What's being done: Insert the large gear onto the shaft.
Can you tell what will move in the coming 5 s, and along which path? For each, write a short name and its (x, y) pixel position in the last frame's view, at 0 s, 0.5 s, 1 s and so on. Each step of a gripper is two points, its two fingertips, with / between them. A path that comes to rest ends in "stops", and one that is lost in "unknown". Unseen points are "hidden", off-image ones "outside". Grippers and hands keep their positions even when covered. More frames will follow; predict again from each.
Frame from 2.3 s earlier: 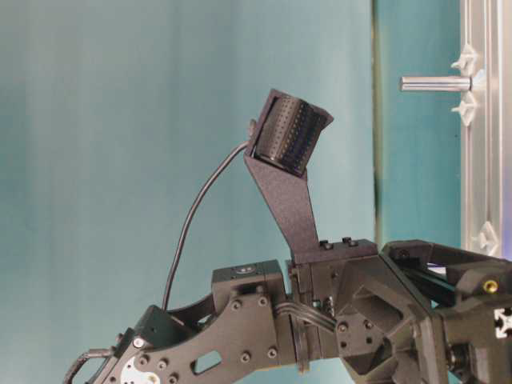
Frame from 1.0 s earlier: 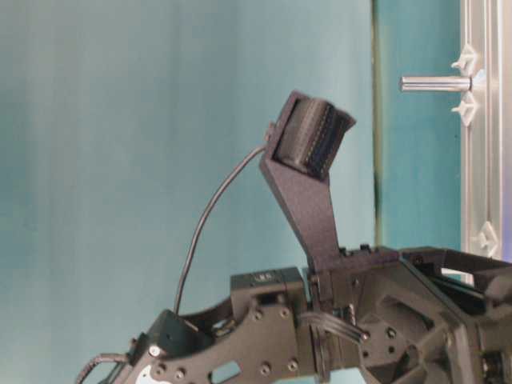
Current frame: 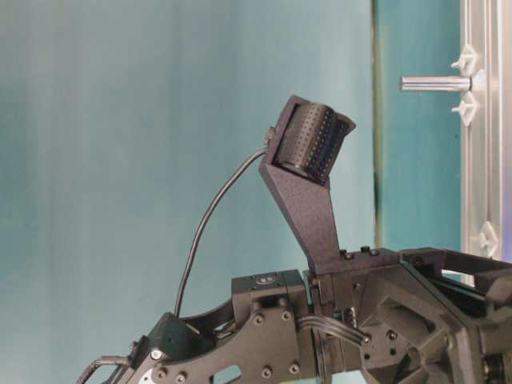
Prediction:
large blue gear: hidden hidden hidden hidden hidden (510, 292) (461, 247) (344, 185) (217, 139) (249, 91) (300, 84)
black robot gripper: outside outside outside outside outside outside (436, 234)/(419, 232) (327, 185)/(315, 186) (199, 139)/(199, 146) (234, 90)/(231, 98) (290, 81)/(279, 90)

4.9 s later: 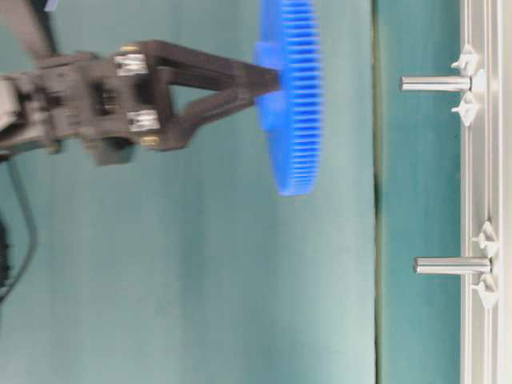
large blue gear: (290, 83) (348, 88) (381, 88) (390, 84) (405, 80) (408, 74) (410, 78) (409, 80) (407, 81) stops
black robot gripper: (280, 80)/(270, 90) (340, 86)/(323, 94) (375, 86)/(353, 95) (384, 80)/(362, 91) (400, 73)/(377, 86) (404, 63)/(379, 79) (405, 68)/(380, 84) (405, 71)/(380, 86) (403, 72)/(378, 88) stops

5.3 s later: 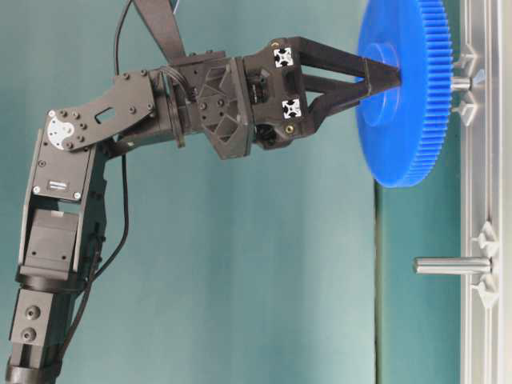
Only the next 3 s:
large blue gear: (404, 82) (451, 83) (457, 83) stops
black robot gripper: (401, 77)/(377, 90) (373, 62)/(346, 81) (361, 58)/(336, 79) (363, 59)/(338, 79) (354, 57)/(330, 78) (332, 52)/(312, 74) (319, 49)/(302, 72)

